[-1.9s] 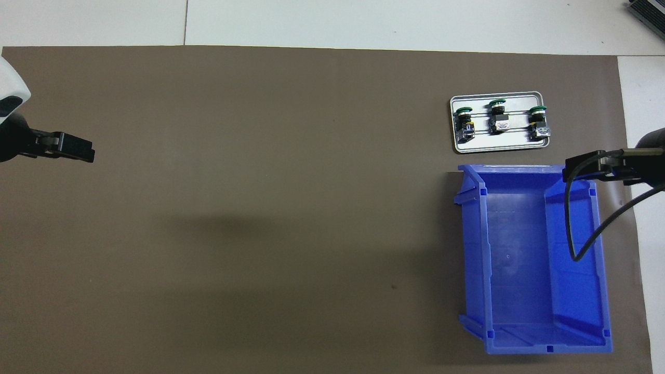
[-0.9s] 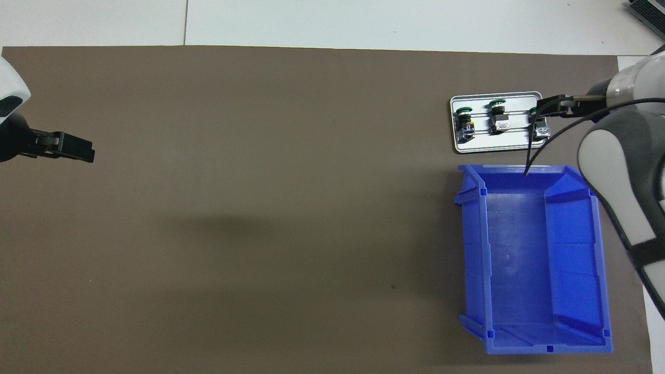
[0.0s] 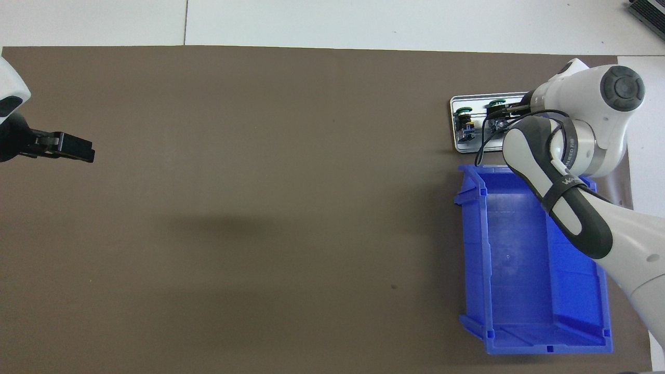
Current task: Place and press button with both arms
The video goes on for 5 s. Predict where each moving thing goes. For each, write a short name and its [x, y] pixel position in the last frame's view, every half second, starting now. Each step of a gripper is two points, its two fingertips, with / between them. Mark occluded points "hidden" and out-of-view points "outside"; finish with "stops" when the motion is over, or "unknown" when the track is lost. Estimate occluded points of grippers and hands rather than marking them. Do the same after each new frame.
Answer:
green push button: [499, 116] [499, 116] [501, 114] [493, 99] [481, 84] hidden hidden hidden [266, 193] [264, 202] [264, 202]
robot's right gripper: [528, 112]/[493, 115] [521, 118]/[491, 121] [511, 118]/[496, 120] [528, 95]/[512, 89] [485, 97]/[476, 81] [389, 137]/[386, 119] [320, 185]/[319, 168] [280, 193]/[280, 176] [262, 201]/[263, 185] [261, 209]/[261, 193] [258, 207]/[257, 170]

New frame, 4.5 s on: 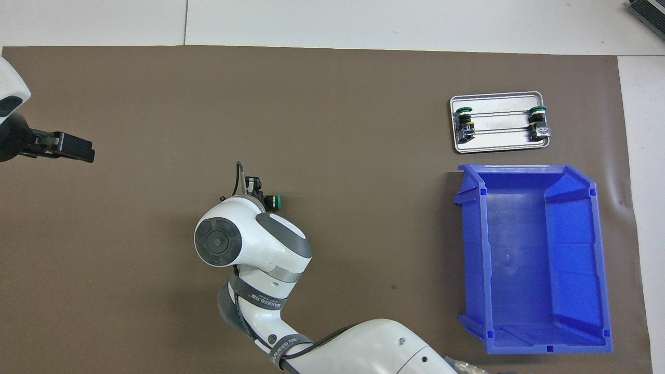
robot's left gripper: [87, 154]/[33, 151] [87, 154]/[33, 151] [87, 154]/[33, 151] [96, 155]/[42, 150] [116, 158]/[68, 141] [188, 168]/[157, 134] [216, 197]/[204, 156] [228, 204]/[222, 164] [247, 206]/[242, 169] [271, 210]/[265, 174] [274, 216]/[268, 180]
robot's right gripper: [261, 209]/[261, 193] [258, 207]/[257, 171] [326, 161]/[315, 119] [429, 135]/[400, 100] [518, 123]/[473, 105] [594, 146]/[536, 139] [639, 169]/[578, 168] [631, 170]/[570, 169] stops

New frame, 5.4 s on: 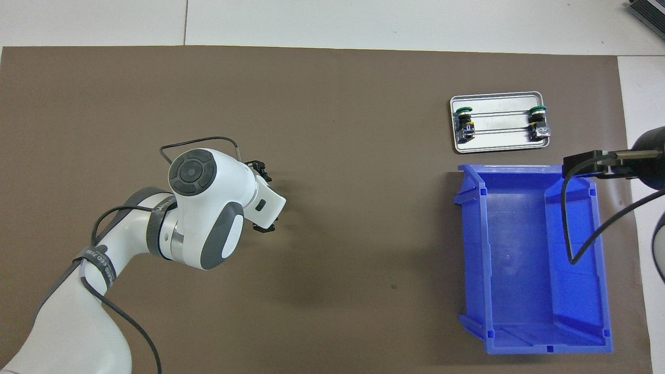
green push button: hidden hidden hidden [264, 198] [263, 195] [262, 191] [255, 183] [247, 175] [234, 167] [238, 167] [246, 173]
robot's left gripper: [274, 216]/[268, 180] [274, 215]/[268, 180] [274, 215]/[268, 181] [274, 210]/[269, 185] [273, 201]/[270, 189] [273, 200]/[270, 188] [266, 189]/[263, 177] [263, 184]/[260, 172] [236, 172]/[234, 161] [246, 176]/[244, 163] [256, 177]/[253, 165]

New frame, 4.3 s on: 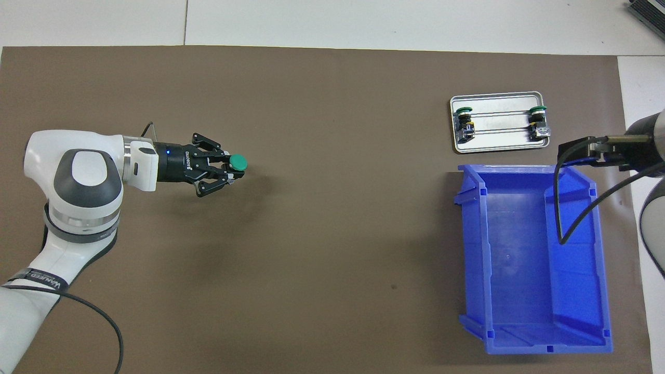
green push button: [235, 165] [243, 171] [252, 178] [259, 183] [264, 188] [273, 192] [277, 195] [277, 197] [277, 198] [276, 203] [274, 212]
robot's left gripper: [241, 171]/[239, 159] [253, 179]/[250, 166] [259, 178]/[256, 165] [263, 189]/[261, 176] [269, 191]/[267, 178] [279, 197]/[278, 184] [284, 199]/[282, 187] [284, 202]/[282, 189] [283, 203]/[281, 190] [282, 207]/[279, 186] [277, 219]/[272, 184]
robot's right gripper: [620, 164]/[561, 161] [620, 168]/[565, 166] [619, 173]/[563, 174] [621, 174]/[565, 174] [621, 175]/[566, 175] [623, 177]/[567, 177] [630, 179]/[574, 178] [637, 182]/[581, 180] stops

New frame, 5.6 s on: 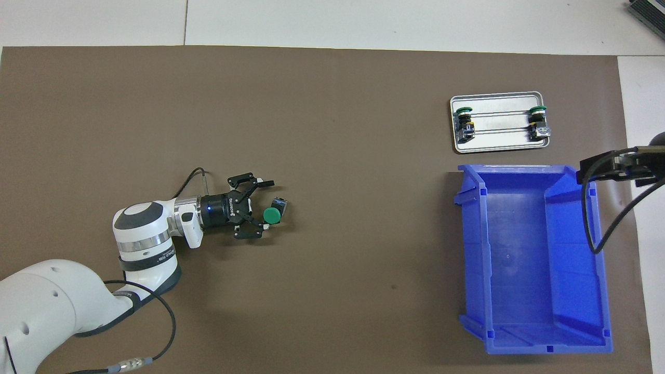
robot's left gripper: [277, 217]/[272, 182] [277, 212]/[272, 178] [277, 211]/[271, 176] [259, 209]/[256, 173] [218, 179]/[221, 144] [200, 162]/[198, 133] [281, 174]/[254, 149] [278, 192]/[272, 188] [273, 195]/[273, 195] stops
robot's right gripper: [637, 180]/[581, 178] [637, 180]/[581, 178] [637, 180]/[581, 178] [636, 180]/[580, 178] [635, 179]/[579, 178] [637, 178]/[580, 174] [638, 180]/[579, 171] [627, 174]/[570, 165] stops

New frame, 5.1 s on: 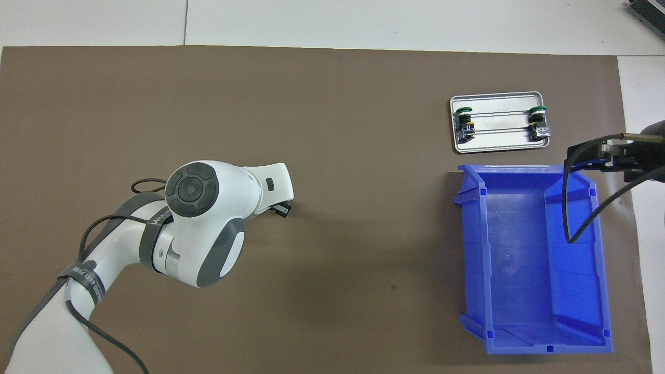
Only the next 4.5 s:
green push button: hidden [277, 203] [277, 203] [277, 203] hidden hidden hidden hidden hidden [548, 183]
robot's left gripper: [275, 195]/[274, 195] [277, 178]/[276, 178] [231, 155]/[221, 150] [155, 126]/[110, 116] [102, 131]/[45, 123] [70, 130]/[10, 127] [84, 143]/[28, 145] [88, 151]/[33, 153] stops
robot's right gripper: [626, 175]/[568, 167] [626, 177]/[569, 168] [582, 177]/[527, 166] [396, 210]/[354, 192] [309, 212]/[277, 190] [297, 202]/[265, 182] [299, 212]/[267, 195] [293, 205]/[280, 199] [329, 186]/[315, 181] [488, 163]/[469, 162]

